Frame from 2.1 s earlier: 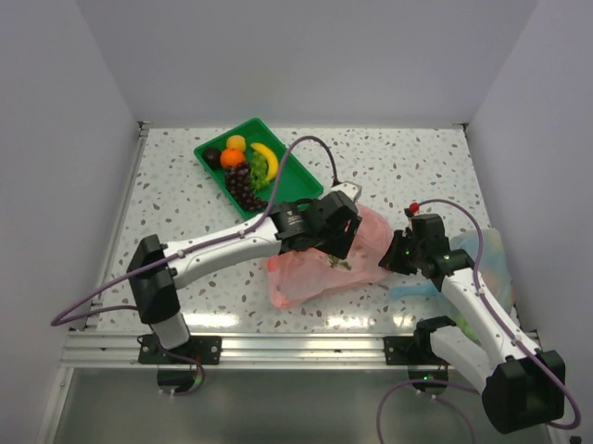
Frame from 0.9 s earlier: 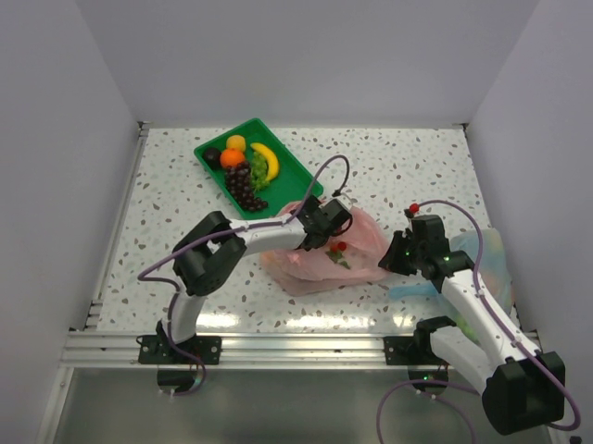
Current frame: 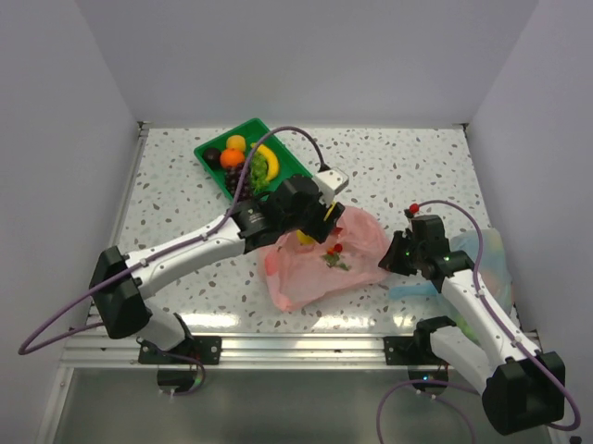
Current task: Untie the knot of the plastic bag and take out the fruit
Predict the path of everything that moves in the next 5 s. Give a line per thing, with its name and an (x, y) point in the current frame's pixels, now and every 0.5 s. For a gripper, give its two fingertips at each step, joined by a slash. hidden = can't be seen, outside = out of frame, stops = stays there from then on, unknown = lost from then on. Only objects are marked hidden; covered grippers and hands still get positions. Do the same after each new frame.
pink plastic bag: (323, 254) (323, 254) (323, 254) (323, 254) (324, 254) (326, 250) (328, 247) (330, 244) (328, 245) stops
yellow mango: (313, 228) (273, 171) (274, 191) (292, 195) (289, 195) (289, 194) (289, 194) (289, 194) (289, 195) (289, 195) hidden
bright red round fruit: (332, 228) (332, 228) (332, 228) (332, 228) (332, 228) hidden hidden hidden hidden (324, 229) (299, 169)
robot's left gripper: (316, 209)/(334, 225) (268, 154)/(291, 159) (254, 169)/(282, 175) (293, 193)/(322, 203) (313, 235)/(338, 246) (317, 222)/(344, 233) (330, 216)/(355, 228) (337, 220)/(354, 229) (324, 226)/(340, 237) (311, 236)/(328, 248) (282, 172)/(303, 176)
robot's right gripper: (380, 264)/(381, 264) (380, 264)/(381, 264) (381, 264)/(382, 264) (381, 263)/(381, 263) (380, 262)/(381, 263) (376, 264)/(376, 264) (370, 268)/(370, 268) (369, 268)/(369, 268) (376, 253)/(376, 253) (378, 250)/(378, 250) (378, 254)/(378, 254)

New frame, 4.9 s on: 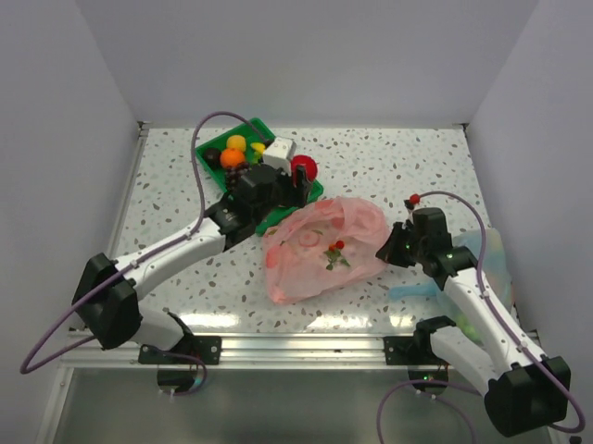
bright red round fruit: (303, 168) (277, 173) (285, 176) (288, 177) (288, 177) (288, 177) (288, 177) (288, 177) (288, 177) hidden (288, 177)
dark red apple: hidden hidden hidden hidden (320, 261) (323, 248) (323, 247) hidden hidden hidden (272, 179)
robot's left gripper: (290, 179)/(311, 185) (257, 181)/(284, 182) (266, 185)/(296, 189) (314, 254)/(327, 259) (283, 296)/(293, 300) (303, 261)/(312, 264) (307, 247)/(331, 254) (309, 242)/(339, 249) (309, 251)/(333, 257) (310, 217)/(337, 222) (261, 183)/(287, 181)
robot's right gripper: (378, 254)/(378, 254) (379, 255)/(379, 255) (379, 255)/(379, 255) (379, 257)/(379, 257) (375, 260)/(375, 260) (372, 260)/(373, 260) (372, 264)/(372, 264) stops

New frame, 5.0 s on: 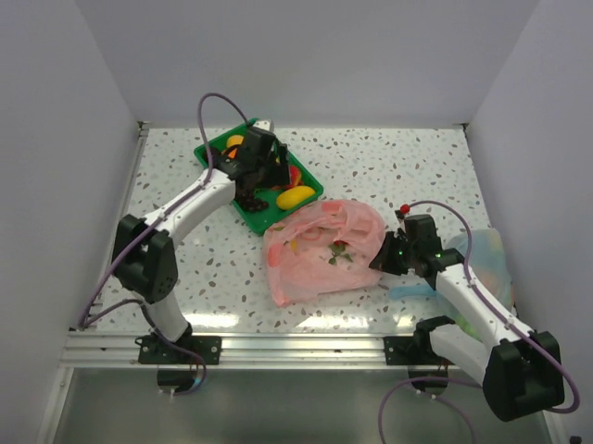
dark red apple: (272, 179) (269, 189) stops
red berry sprig with leaves: (340, 251) (340, 251) (340, 251) (340, 251) (338, 249) (331, 250) (323, 228) (279, 169) (261, 166) hidden (260, 167)
robot's left gripper: (263, 180)/(288, 178) (254, 191)/(284, 188) (305, 221)/(335, 229) (323, 246)/(346, 257) (330, 241)/(347, 250) (334, 245)/(336, 247) (319, 244)/(321, 245) (279, 156)/(281, 156) (238, 161)/(264, 158) (252, 187)/(284, 184) (264, 252)/(296, 252)

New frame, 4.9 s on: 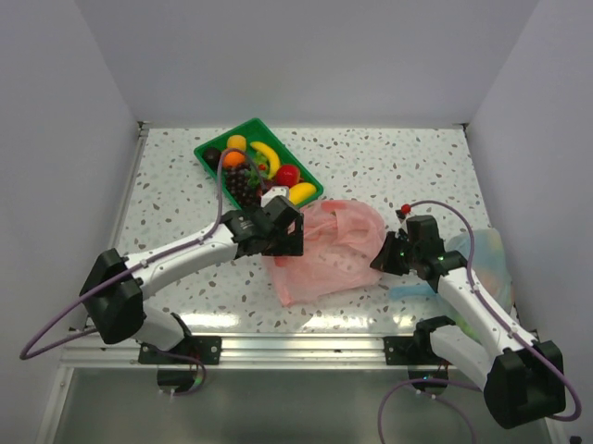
pink plastic bag: (324, 250) (328, 249) (328, 252) (327, 253) (327, 253) (328, 253) (329, 253) (331, 252) (336, 254) stops
yellow-orange peach: hidden (300, 247) (338, 251) (363, 253) (363, 253) (363, 253) (363, 253) (362, 254) (361, 265) (359, 279) (358, 278)
robot's left gripper: (265, 248)/(298, 249) (289, 249)/(289, 249) (285, 263)/(285, 263) (276, 244)/(305, 248) (305, 228)/(332, 234) (305, 247)/(328, 253) (305, 255)/(327, 262) (301, 258)/(324, 264) (298, 259)/(321, 265) (320, 258)/(344, 268) (343, 265)/(365, 283)
robot's right gripper: (371, 264)/(372, 265) (372, 263)/(372, 263) (372, 263)/(372, 263) (373, 263)/(374, 263) (372, 234)/(396, 235) (341, 230)/(361, 228) (335, 229)/(348, 230) (365, 220)/(365, 220) (395, 242)/(395, 242) (373, 259)/(373, 259) (366, 254)/(366, 254)

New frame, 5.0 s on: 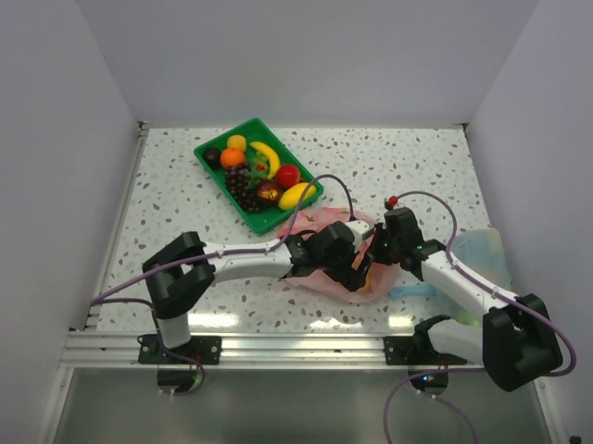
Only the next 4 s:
yellow-orange peach: (359, 278) (358, 276) (343, 206) (271, 149) (257, 145) stops
robot's left gripper: (342, 266)/(364, 283) (342, 265)/(362, 280) (333, 210)/(356, 223) (252, 140)/(277, 138) (235, 147)/(263, 142) (201, 128)/(235, 122) (128, 182)/(167, 171) (95, 230)/(133, 215) (98, 235)/(135, 218)
robot's right gripper: (366, 254)/(366, 254) (366, 252)/(366, 252) (370, 250)/(370, 250) (373, 245)/(373, 245) (371, 246)/(371, 246) (364, 236)/(381, 236) (389, 202)/(425, 200) (445, 219)/(488, 223) (451, 227)/(492, 233)

